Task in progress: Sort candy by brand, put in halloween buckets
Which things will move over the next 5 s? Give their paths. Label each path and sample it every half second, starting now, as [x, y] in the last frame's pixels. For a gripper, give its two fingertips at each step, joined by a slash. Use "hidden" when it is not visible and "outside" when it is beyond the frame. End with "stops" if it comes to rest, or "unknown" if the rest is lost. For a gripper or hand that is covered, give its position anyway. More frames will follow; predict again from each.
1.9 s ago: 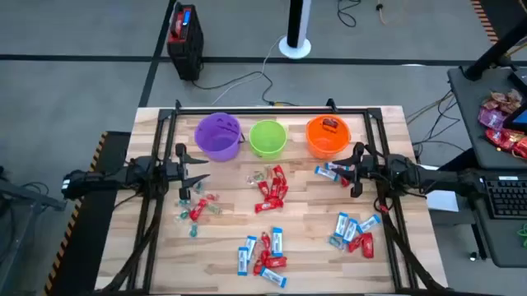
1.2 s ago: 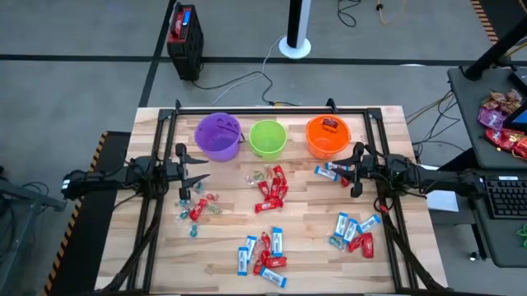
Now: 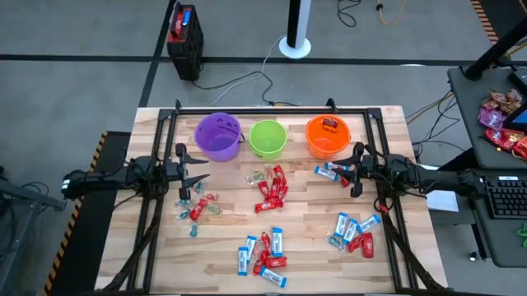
red wrapped candy bar: [282, 193] [282, 193] [282, 193] [282, 193] [282, 193] [282, 193] [282, 193] [281, 193] [279, 194] [275, 186] [271, 159]
robot's left gripper: [209, 164]/[210, 175] [209, 164]/[210, 175] [209, 164]/[210, 175] [196, 143]/[193, 149] [196, 162]/[202, 166] [205, 162]/[211, 168] [206, 158]/[209, 167] [202, 154]/[204, 163] [203, 152]/[206, 161] [211, 159]/[213, 169] [224, 180]/[226, 189]
robot's right gripper: [330, 170]/[330, 165] [330, 170]/[330, 164] [345, 148]/[343, 147] [333, 147]/[336, 145] [338, 154]/[342, 151] [311, 167]/[312, 162] [287, 192]/[285, 187] [285, 196]/[281, 187] [284, 195]/[283, 194] [282, 173]/[283, 173] [277, 134]/[278, 132]

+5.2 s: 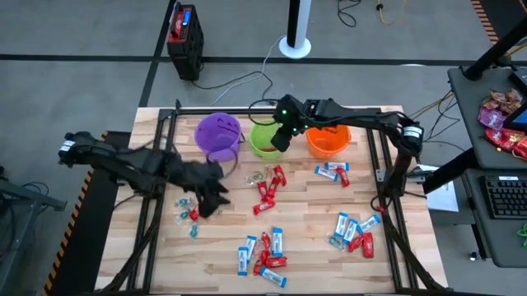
red wrapped candy bar: [263, 207] [263, 207] [263, 207] [265, 176] [266, 145] [265, 132] [263, 143] stops
robot's left gripper: [227, 198]/[229, 207] [251, 209]/[255, 219] [257, 207]/[261, 216] [259, 213]/[259, 214] [261, 154]/[262, 155] [261, 135]/[261, 136] [260, 129]/[264, 135] [237, 129]/[239, 136] [208, 123]/[210, 131] [211, 122]/[213, 129] [212, 123]/[215, 130]
robot's right gripper: [277, 135]/[280, 130] [285, 133]/[289, 123] [294, 137]/[297, 126] [295, 138]/[298, 127] [305, 140]/[309, 130] [315, 157]/[320, 149] [324, 177]/[333, 170] [333, 199]/[339, 191] [342, 221]/[353, 219] [335, 223]/[345, 221] [332, 223]/[335, 222]

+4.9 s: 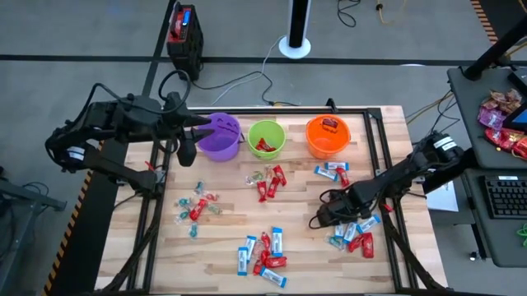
blue and white candy bar: [339, 225] [329, 220] [314, 146] [334, 127] [322, 145] stops
green hard candy in clear wrapper: [214, 209] [214, 209] [214, 209] [214, 209] [214, 209] [214, 209] [214, 209] hidden [217, 146] [220, 144] [223, 141]
robot's left gripper: [212, 122]/[215, 130] [212, 124]/[215, 132] [215, 163]/[218, 169] [212, 176]/[216, 181] [196, 203]/[198, 210] [210, 208]/[211, 215] [215, 209]/[215, 215] [219, 214]/[219, 214] [212, 142]/[212, 142] [206, 128]/[208, 130] [214, 131]/[217, 136]
robot's right gripper: [334, 223]/[339, 222] [322, 214]/[324, 214] [315, 128]/[316, 128] [330, 117]/[336, 113] [329, 119]/[337, 114] [329, 121]/[337, 116] [330, 128]/[338, 123] [330, 130]/[338, 125] [327, 129]/[335, 125] [325, 133]/[332, 129] [314, 176]/[319, 170]

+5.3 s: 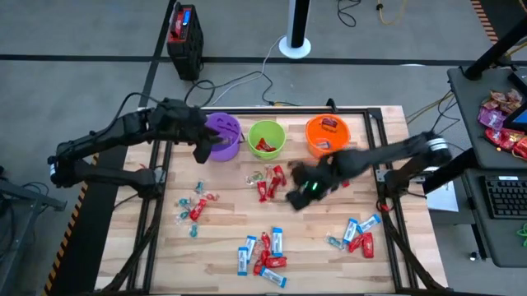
blue and white candy bar: [277, 242] [277, 242] [277, 242] [280, 220] [282, 206] [283, 206] [283, 206] [278, 190] [309, 140] [331, 126] [328, 135]
robot's left gripper: [220, 134]/[222, 139] [217, 129]/[220, 134] [217, 130]/[220, 135] [216, 130]/[219, 135] [217, 134]/[219, 139] [216, 134]/[219, 139] [215, 132]/[218, 137] [215, 132]/[217, 137] [212, 125]/[215, 130] [211, 128]/[214, 131] [212, 132]/[215, 135]
robot's right gripper: [297, 209]/[305, 204] [280, 238]/[288, 234] [277, 239]/[280, 237] [283, 215]/[283, 215] [290, 180]/[290, 180] [280, 207]/[287, 201] [282, 208]/[284, 206] [278, 196]/[278, 196] [306, 117]/[306, 117] [332, 122]/[333, 122] [331, 128]/[333, 126]

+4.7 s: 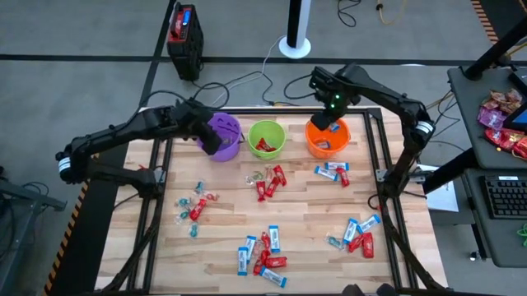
blue and white candy bar: [331, 124] [325, 142] stops
red hard candy in clear wrapper: [211, 197] [211, 197] [211, 197] [211, 196] [212, 196] [212, 196] hidden [221, 139] stops
robot's left gripper: [213, 129]/[215, 132] [209, 149]/[211, 151] [197, 189]/[199, 195] [208, 189]/[209, 198] [212, 192]/[213, 200] [217, 195]/[217, 195] [209, 117]/[209, 117] [219, 121]/[220, 122] [214, 123]/[218, 126] [204, 166]/[208, 170] [210, 184]/[213, 189]
robot's right gripper: [332, 121]/[332, 121] [327, 127]/[331, 123] [314, 120]/[320, 115] [310, 118]/[316, 113] [310, 118]/[316, 113] [306, 113]/[311, 107] [299, 84]/[305, 79] [304, 83]/[309, 77] [304, 85]/[309, 80] [302, 93]/[306, 90] [300, 142]/[298, 135]

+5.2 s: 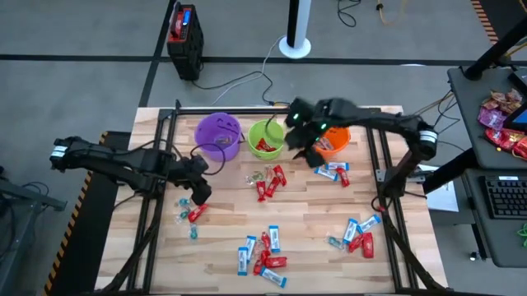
red wrapped candy bar: [273, 187] [272, 187] [271, 186] [270, 185] [268, 168] [265, 150] [263, 140] stops
red wrapped candy bar: [279, 174] hidden hidden hidden hidden hidden [279, 174] [279, 174] [276, 167] [267, 140] [263, 141]
robot's left gripper: [206, 183]/[209, 188] [200, 197]/[203, 201] [197, 204]/[200, 209] [197, 202]/[200, 207] [201, 196]/[204, 201] [205, 199]/[208, 203] [216, 195]/[220, 199] [211, 193]/[215, 198] [209, 198]/[212, 203] [201, 205]/[205, 210] [199, 206]/[206, 214]
robot's right gripper: [293, 159]/[289, 151] [280, 186]/[275, 181] [276, 185]/[273, 181] [275, 179]/[275, 178] [266, 130]/[267, 128] [285, 142]/[288, 135] [285, 171]/[289, 164] [283, 182]/[288, 176] [290, 181]/[291, 180] [272, 141]/[273, 140] [268, 133]/[274, 127]

